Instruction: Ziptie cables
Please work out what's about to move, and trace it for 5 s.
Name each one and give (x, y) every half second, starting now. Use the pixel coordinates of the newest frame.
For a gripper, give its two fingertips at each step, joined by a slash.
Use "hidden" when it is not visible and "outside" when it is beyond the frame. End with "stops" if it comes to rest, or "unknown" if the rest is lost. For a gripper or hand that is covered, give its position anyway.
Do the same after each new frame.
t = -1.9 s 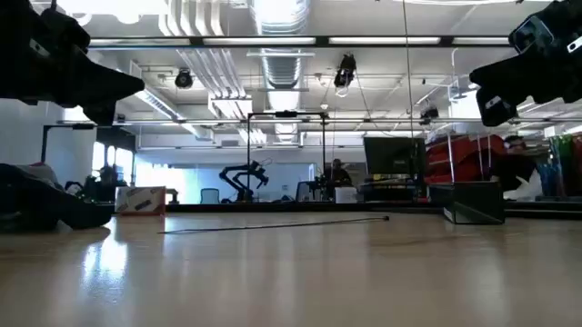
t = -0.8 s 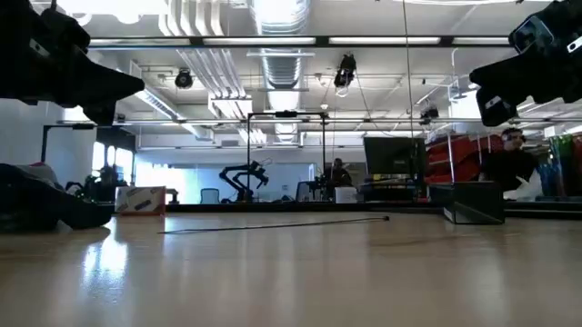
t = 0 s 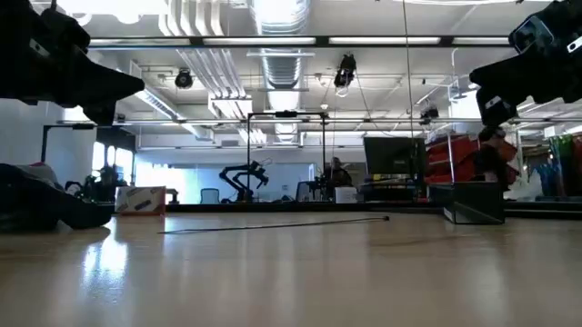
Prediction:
black zip tie: (276, 225) (276, 225) (276, 225) (276, 225) (276, 225) (276, 225) (276, 225) (278, 223) (336, 219) (377, 217) (376, 218)
left gripper: (144, 86)/(142, 83) (144, 86)/(142, 83) (144, 86)/(142, 83) (144, 86)/(142, 82) (144, 85)/(142, 81) (143, 57)/(141, 53) (146, 47)/(144, 43) (163, 73)/(161, 69) (209, 93)/(208, 89) (257, 128)/(258, 124) (256, 167)/(258, 163)
right gripper: (470, 78)/(472, 74) (470, 78)/(472, 74) (470, 69)/(471, 65) (449, 66)/(451, 62) (400, 88)/(402, 84) (380, 157)/(377, 153) (387, 210)/(378, 207) (392, 217)/(384, 215) (379, 186)/(374, 183) (379, 187)/(374, 184) (374, 219)/(369, 217)

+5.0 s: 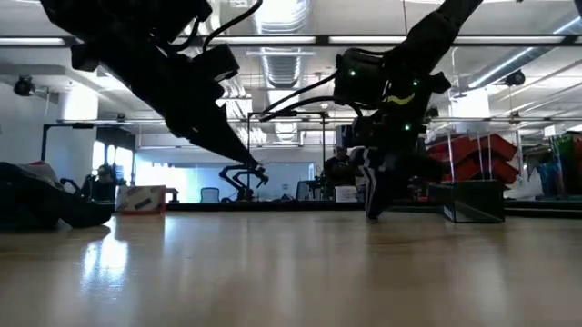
black zip tie: (376, 218) (376, 218) (370, 219) (365, 220) (373, 233) (394, 242) (394, 242) (353, 233) (327, 228) stops
left gripper: (256, 167)/(258, 163) (246, 158)/(247, 154) (248, 158)/(249, 154) (250, 157)/(251, 154) (253, 154)/(255, 151) (296, 121)/(296, 116) (346, 218)/(332, 214) (284, 218)/(275, 216) (209, 206)/(214, 203) (114, 175)/(146, 171) (21, 172)/(48, 167)
right gripper: (374, 219)/(369, 217) (361, 175)/(356, 173) (368, 193)/(364, 191) (375, 211)/(371, 209) (347, 216)/(343, 214) (329, 168)/(326, 165) (378, 139)/(375, 136) (374, 181)/(371, 178) (363, 202)/(359, 198) (339, 191)/(334, 186) (331, 193)/(326, 189)

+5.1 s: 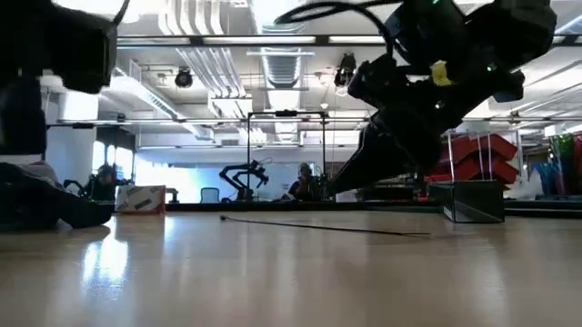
multicolored cable bundle: hidden hidden hidden hidden hidden (37, 187) (77, 164) (76, 164) (75, 165) (75, 165) (84, 178)
left gripper: (2, 173)/(27, 168) (0, 91)/(18, 100) outside outside outside (74, 158)/(79, 153) (181, 71)/(185, 65) (177, 62)/(180, 57) (173, 53)/(176, 48) (171, 50)/(175, 45) (180, 65)/(185, 60)
right gripper: (330, 194)/(326, 190) (321, 183)/(317, 178) (316, 177)/(314, 174) (318, 182)/(316, 178) (313, 169)/(310, 165) (272, 100)/(271, 93) (225, 63)/(223, 45) (203, 53)/(200, 35) (181, 42)/(178, 24) (173, 38)/(169, 22) (185, 45)/(184, 38)

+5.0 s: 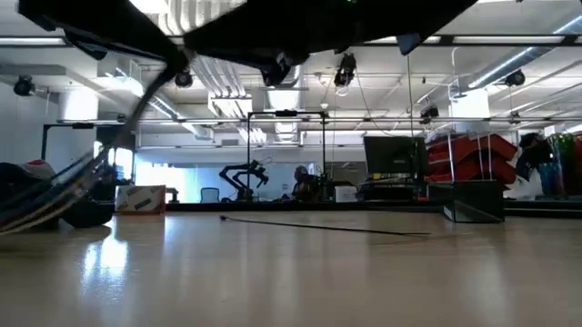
black zip tie: (325, 228) (325, 228) (325, 228) (315, 228) (291, 230) (269, 231) (269, 231) (269, 231) (269, 231) (264, 233) (247, 236)
multicolored cable bundle: (84, 178) (168, 233) (202, 239) (221, 243) (217, 241) (214, 240) (214, 240) (202, 243) (209, 243) (209, 243) (247, 236)
left gripper: (180, 65)/(185, 60) (208, 103)/(211, 97) (249, 155)/(251, 151) (262, 194)/(265, 189) (236, 210)/(239, 205) (213, 224)/(216, 220) (213, 224)/(216, 220) (213, 224)/(216, 220) (213, 224)/(216, 220) (77, 220)/(201, 226) (0, 227)/(172, 229)
right gripper: (185, 45)/(184, 38) (316, 137)/(311, 133) (361, 97)/(356, 93) (382, 70)/(376, 66) (366, 63)/(360, 59) (350, 60)/(345, 56) (350, 109)/(345, 104) (358, 177)/(352, 172) (362, 143)/(349, 136) (298, 196)/(296, 187) (405, 221)/(320, 217)

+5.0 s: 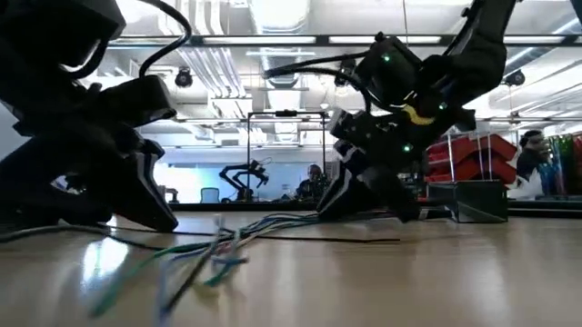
black zip tie: (247, 236) (246, 236) (255, 236) (266, 237) (283, 238) (303, 240) (320, 241) (309, 239) stops
left gripper: (0, 227)/(172, 229) (0, 227)/(169, 229) (24, 227)/(183, 228) (54, 227)/(202, 227) (126, 227)/(219, 225) (227, 228)/(233, 224) (233, 230)/(238, 226) (201, 159)/(206, 155) (155, 174)/(161, 170) (98, 198)/(136, 195) (35, 212)/(124, 209)
right gripper: (405, 221)/(320, 217) (363, 196)/(335, 191) (372, 212)/(342, 196) (394, 239)/(349, 210) (395, 249)/(346, 215) (382, 249)/(337, 213) (378, 166)/(333, 152) (302, 159)/(290, 152) (224, 169)/(220, 164) (188, 189)/(184, 184) (177, 216)/(173, 210)

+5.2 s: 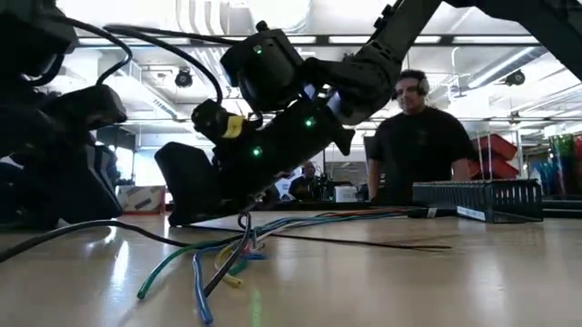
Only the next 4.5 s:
left gripper: (9, 218)/(119, 215) (28, 219)/(132, 217) (64, 221)/(142, 218) (94, 218)/(146, 215) (125, 216)/(150, 211) (143, 214)/(151, 209) (141, 213)/(149, 208) (139, 214)/(148, 208) stops
right gripper: (173, 226)/(169, 221) (167, 222)/(163, 218) (152, 212)/(147, 208) (149, 206)/(145, 202) (146, 200)/(142, 196) (145, 198)/(141, 193) (145, 200)/(141, 195) (145, 203)/(141, 198) (144, 207)/(141, 203) (145, 212)/(142, 207)

